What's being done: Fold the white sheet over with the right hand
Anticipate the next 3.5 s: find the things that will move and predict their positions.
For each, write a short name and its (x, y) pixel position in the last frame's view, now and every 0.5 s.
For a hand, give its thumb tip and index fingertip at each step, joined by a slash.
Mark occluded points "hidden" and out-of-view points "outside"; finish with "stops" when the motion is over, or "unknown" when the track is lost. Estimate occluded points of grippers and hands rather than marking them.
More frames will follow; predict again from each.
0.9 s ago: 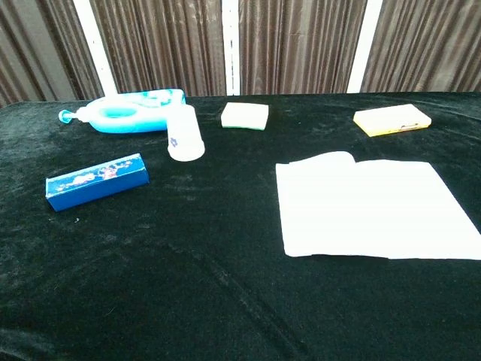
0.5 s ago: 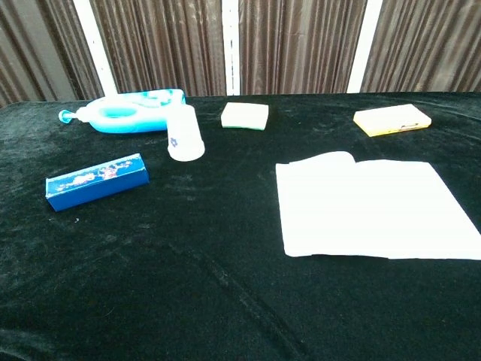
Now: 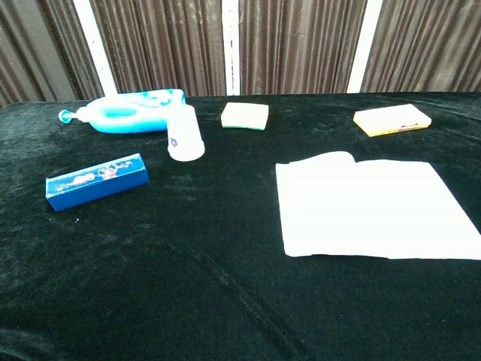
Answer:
white paper booklet: (371, 208) (371, 208) (371, 208) (371, 208) (373, 205) (391, 187) (412, 188) (414, 205)
right robot hand: outside (404, 235)/(364, 149) (362, 255)/(340, 177) (342, 259)/(326, 184) (336, 254)/(326, 180) (344, 196)/(346, 141) (411, 176)/(410, 91) (477, 179)/(475, 99)

